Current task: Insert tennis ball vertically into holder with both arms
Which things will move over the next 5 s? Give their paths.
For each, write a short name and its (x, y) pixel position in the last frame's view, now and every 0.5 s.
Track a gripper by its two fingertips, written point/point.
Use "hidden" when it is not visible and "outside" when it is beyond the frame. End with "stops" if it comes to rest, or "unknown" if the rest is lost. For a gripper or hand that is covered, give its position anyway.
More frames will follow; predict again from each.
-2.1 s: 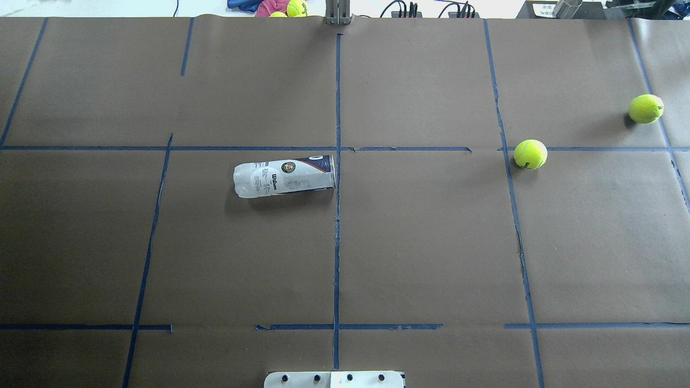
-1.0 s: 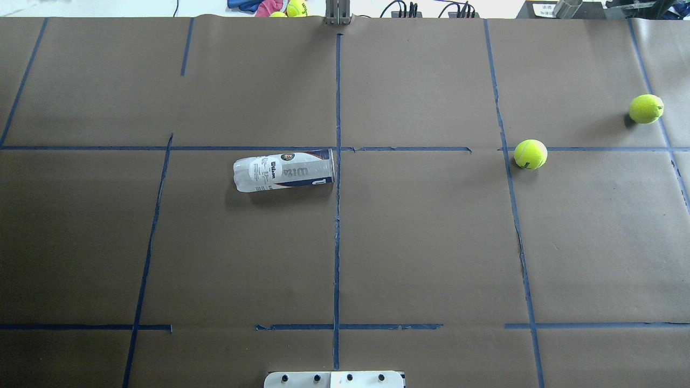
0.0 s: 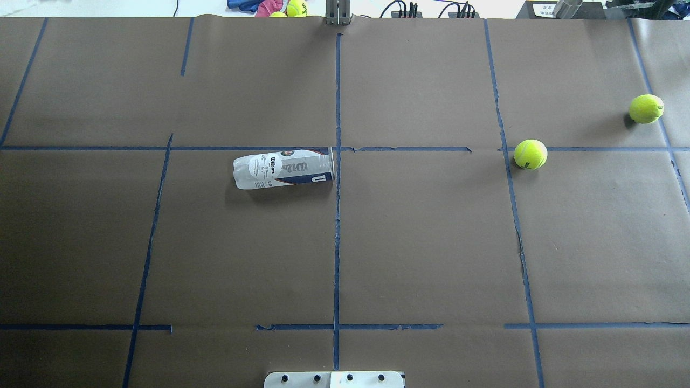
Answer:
robot's left gripper: outside outside (97, 145)/(118, 173) (200, 149)/(217, 185) (268, 140)/(283, 178) (296, 147)/(306, 186) (307, 143)/(314, 181) (310, 145)/(316, 183) (311, 150)/(317, 188) stops

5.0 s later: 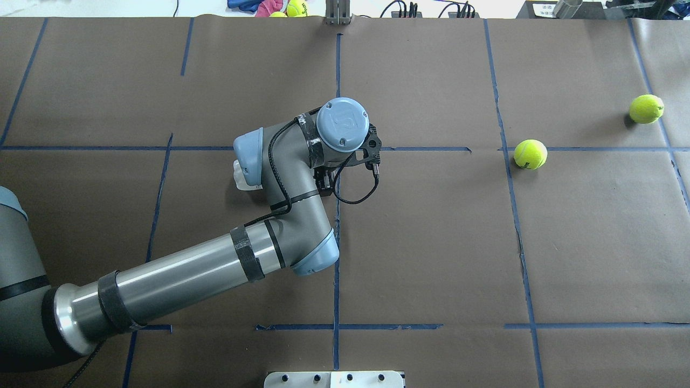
clear tennis ball can: (284, 169) (288, 162) (301, 139) (325, 132) (340, 126) (338, 142) (332, 153) (331, 161) (336, 171) (338, 177) (339, 180)
robot's left gripper: (313, 150)/(317, 187) (314, 149)/(317, 178) (332, 123)/(338, 153) (338, 96)/(358, 124) (334, 88)/(362, 110) (328, 115)/(356, 135) (318, 124)/(346, 144) (320, 135)/(349, 155) (325, 145)/(353, 164) (330, 149)/(359, 170) (330, 152)/(360, 174)
robot's right gripper: outside outside outside outside outside (638, 147)/(673, 145) (576, 134)/(613, 131) (547, 133)/(585, 128) (536, 143)/(573, 137) (523, 152)/(560, 145) (512, 150)/(548, 142)

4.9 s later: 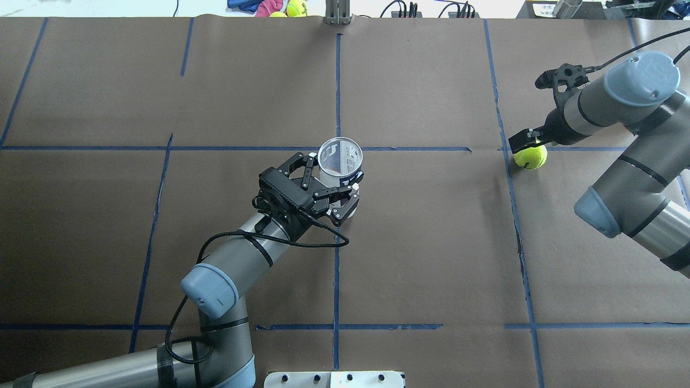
yellow tennis ball: (529, 154) (529, 154) (531, 154) (527, 149) (501, 131) (416, 124) (359, 142) (343, 160) (338, 175) (335, 187) (335, 192)
robot's right gripper: (513, 150)/(550, 142) (509, 153)/(545, 145) (511, 156)/(544, 148) (515, 154)/(543, 147) (489, 134)/(515, 128) (401, 114)/(433, 118) (336, 135)/(369, 144) (326, 144)/(359, 153) (322, 147)/(359, 157) (317, 145)/(366, 157) (373, 128)/(419, 137)

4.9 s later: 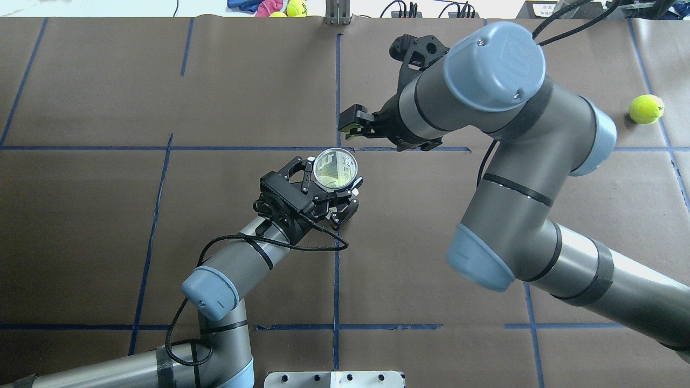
yellow tennis ball: (646, 109) hidden hidden (646, 109) (646, 109) (646, 109) (646, 109) (644, 109) (636, 95) (588, 87) (498, 103)
robot's right gripper: (350, 134)/(397, 145) (461, 111)/(505, 112) (555, 96)/(596, 88) (630, 90)/(671, 76) (638, 90)/(680, 78) (634, 101)/(675, 89) (624, 117)/(663, 105) (626, 119)/(658, 108) (618, 98)/(645, 88) (579, 91)/(606, 83) (471, 105)/(499, 107)

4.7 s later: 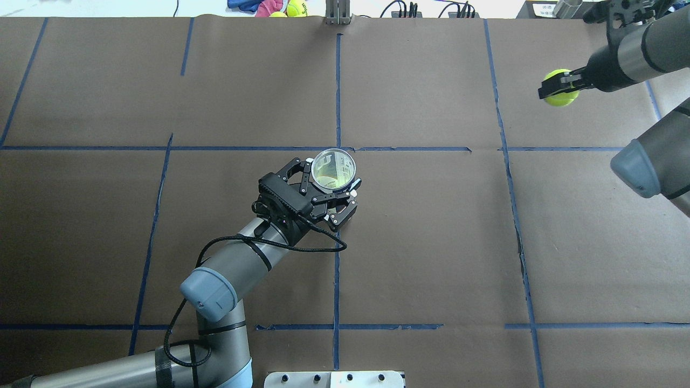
yellow tennis ball: (560, 87) (455, 115) (371, 139) (344, 154) (331, 162) (333, 172) (336, 185) stops
robot's left gripper: (326, 156)/(358, 179) (326, 157)/(358, 179) (327, 156)/(359, 179) (327, 157)/(358, 180) (327, 157)/(359, 180) (327, 158)/(358, 181) (326, 157)/(359, 181) (324, 153)/(361, 179) (326, 128)/(368, 155) (287, 66)/(333, 92) (208, 42)/(250, 63)
robot's right gripper: (542, 94)/(568, 89) (423, 114)/(453, 120) (329, 142)/(364, 151) (311, 158)/(346, 166) (314, 158)/(350, 166) (311, 157)/(357, 167) (313, 153)/(362, 164) (355, 128)/(402, 140) (411, 114)/(456, 120) (468, 111)/(512, 111) (539, 112)/(582, 105)

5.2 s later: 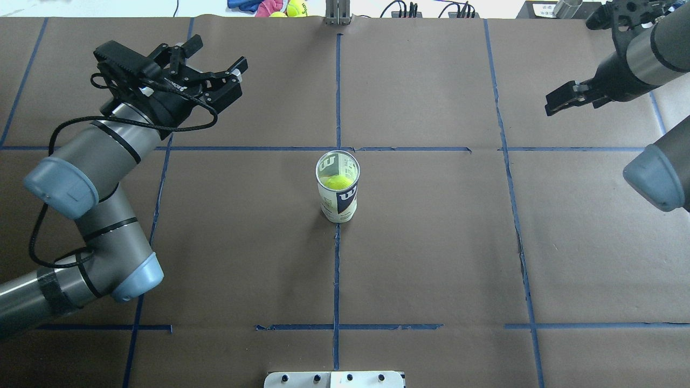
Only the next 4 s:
robot's left gripper: (179, 44)/(220, 62) (84, 41)/(121, 56) outside/(2, 81) outside outside outside outside outside outside
robot's right gripper: (569, 109)/(612, 100) (644, 102)/(687, 92) outside outside outside outside outside outside outside

